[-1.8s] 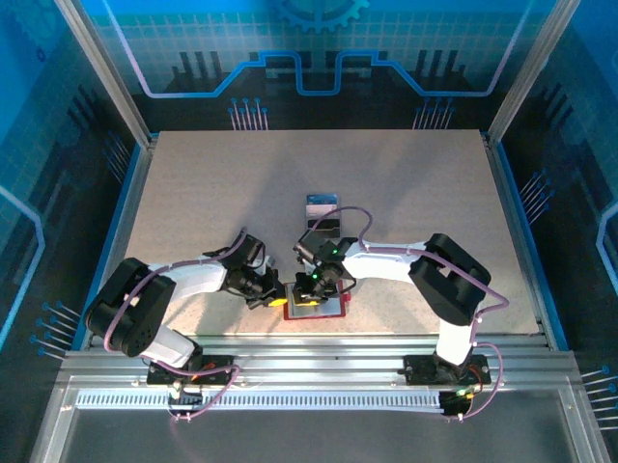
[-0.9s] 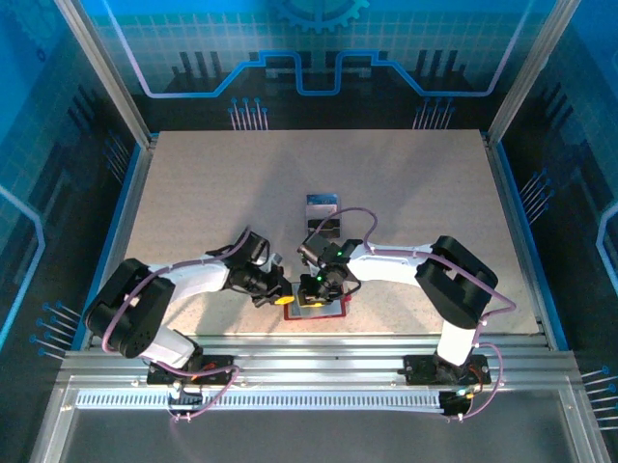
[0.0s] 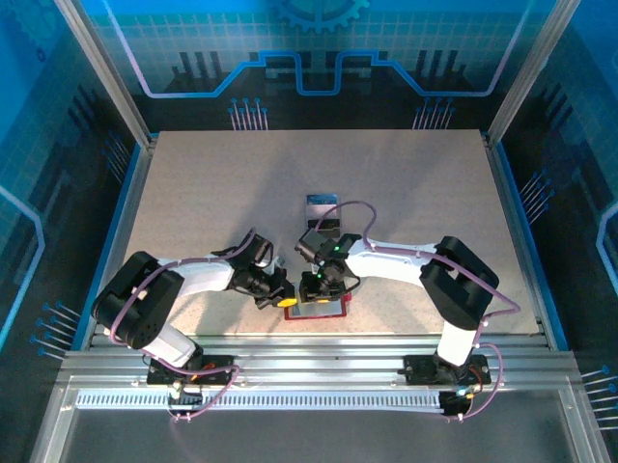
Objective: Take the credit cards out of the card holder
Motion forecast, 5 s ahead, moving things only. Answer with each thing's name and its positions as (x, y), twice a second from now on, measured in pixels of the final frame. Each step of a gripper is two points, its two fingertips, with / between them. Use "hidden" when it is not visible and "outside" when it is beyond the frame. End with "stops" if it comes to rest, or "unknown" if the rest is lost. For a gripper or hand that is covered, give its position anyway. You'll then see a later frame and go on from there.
robot's left gripper: (296, 301)/(296, 301) (296, 301)/(296, 301) (299, 293)/(299, 293) (310, 286)/(310, 286) (324, 294)/(324, 294) (325, 294)/(325, 294) (305, 292)/(305, 292) (293, 302)/(293, 302) stops
robot's right gripper: (307, 301)/(319, 300) (308, 301)/(319, 300) (313, 296)/(324, 296) (326, 290)/(336, 290) (339, 288)/(349, 290) (335, 287)/(344, 289) (317, 293)/(325, 295) (308, 298)/(315, 300) stops

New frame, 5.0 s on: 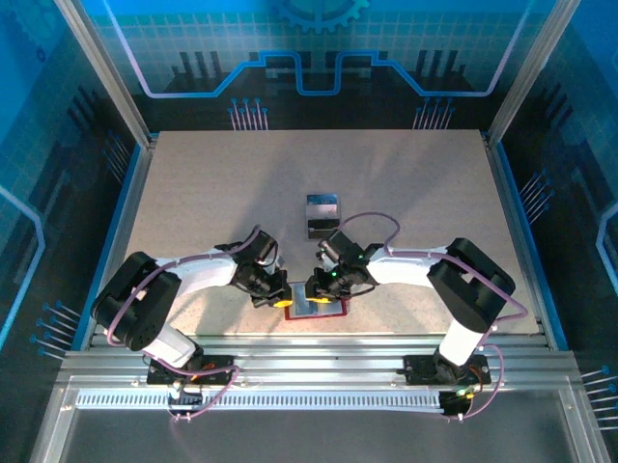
blue credit card: (306, 299) (306, 299) (306, 299) (307, 299) (307, 299) (314, 294) (322, 289) (328, 270) (328, 234) (325, 207) (323, 198)
robot's left gripper: (290, 302)/(290, 302) (290, 302)/(290, 302) (293, 298)/(293, 298) (294, 303)/(294, 303) (294, 303)/(294, 303) (294, 303)/(294, 303) (293, 302)/(293, 302) (292, 290)/(295, 289) (279, 282)/(291, 279) (256, 293)/(272, 286) (253, 298)/(269, 291)
robot's right gripper: (308, 297)/(315, 299) (309, 295)/(316, 296) (310, 298)/(317, 299) (312, 298)/(318, 300) (311, 300)/(316, 301) (313, 297)/(314, 297) (324, 291)/(324, 291) (335, 272)/(335, 272) (339, 234)/(339, 234) (327, 198)/(327, 198) (329, 195)/(329, 195)

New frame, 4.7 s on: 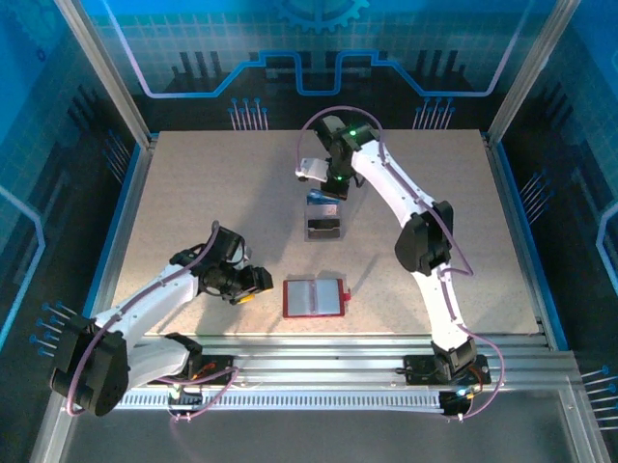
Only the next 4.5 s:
robot's left gripper: (254, 295)/(270, 288) (253, 298)/(269, 291) (252, 298)/(269, 291) (247, 300)/(272, 289) (239, 276)/(269, 266) (207, 234)/(242, 231) (201, 225)/(235, 226) (199, 215)/(231, 215) (203, 212)/(235, 213) (203, 212)/(235, 213)
robot's right gripper: (328, 194)/(328, 194) (328, 194)/(328, 194) (327, 195)/(327, 191) (329, 186)/(330, 175) (344, 205)/(356, 172) (387, 222)/(415, 203) (404, 229)/(437, 221) (395, 223)/(427, 217) stops

